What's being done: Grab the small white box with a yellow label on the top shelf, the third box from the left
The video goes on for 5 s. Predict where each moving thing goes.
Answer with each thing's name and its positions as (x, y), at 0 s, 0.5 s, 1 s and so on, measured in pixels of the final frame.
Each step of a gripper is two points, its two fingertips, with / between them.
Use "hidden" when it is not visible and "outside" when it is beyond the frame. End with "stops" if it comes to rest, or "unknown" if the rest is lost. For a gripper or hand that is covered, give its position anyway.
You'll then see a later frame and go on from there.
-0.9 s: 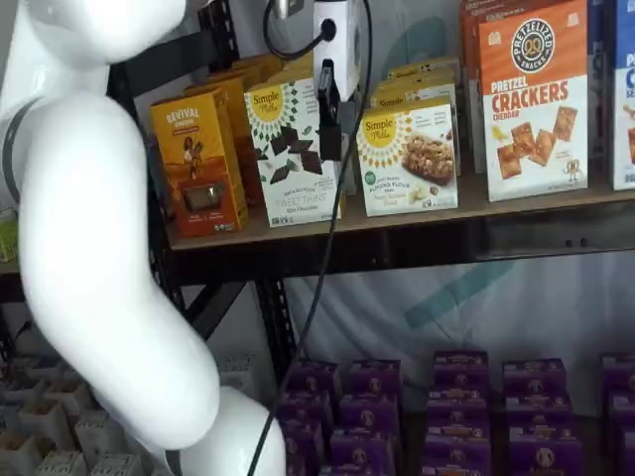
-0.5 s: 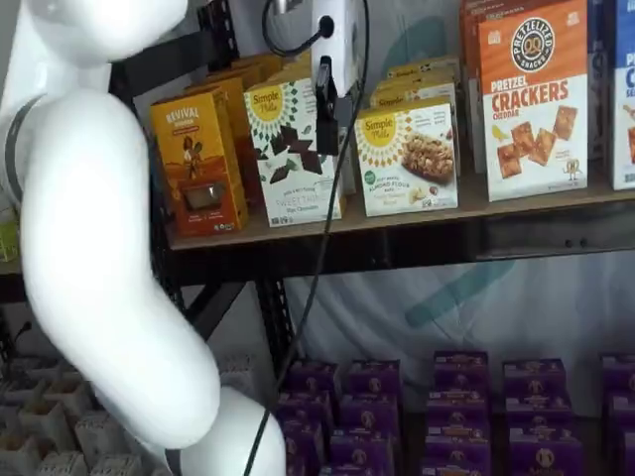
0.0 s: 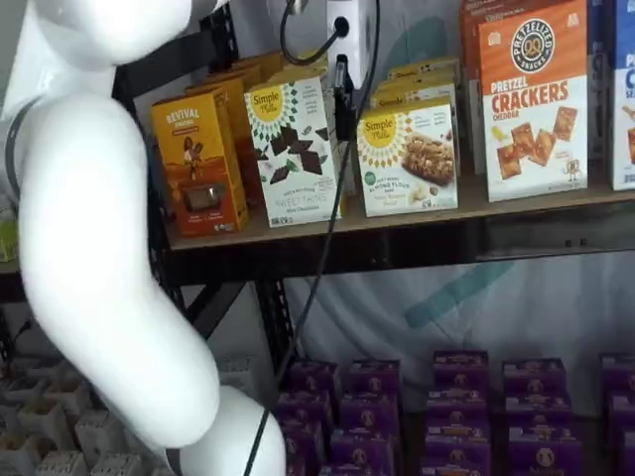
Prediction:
white and yellow almond flour bar box: (408, 157) (408, 157) (408, 157) (408, 157) (408, 157) (408, 157) (408, 157) (407, 158) (406, 158) (403, 158) (384, 163)
gripper: (347, 139)/(358, 103) (368, 137)/(377, 105) (371, 140)/(380, 113) (374, 139)/(382, 115) (378, 145)/(387, 123) (381, 149)/(387, 130) (381, 150)/(387, 133) (380, 150)/(385, 136) (380, 148)/(383, 138) (378, 147)/(381, 139) (358, 146)/(362, 139)

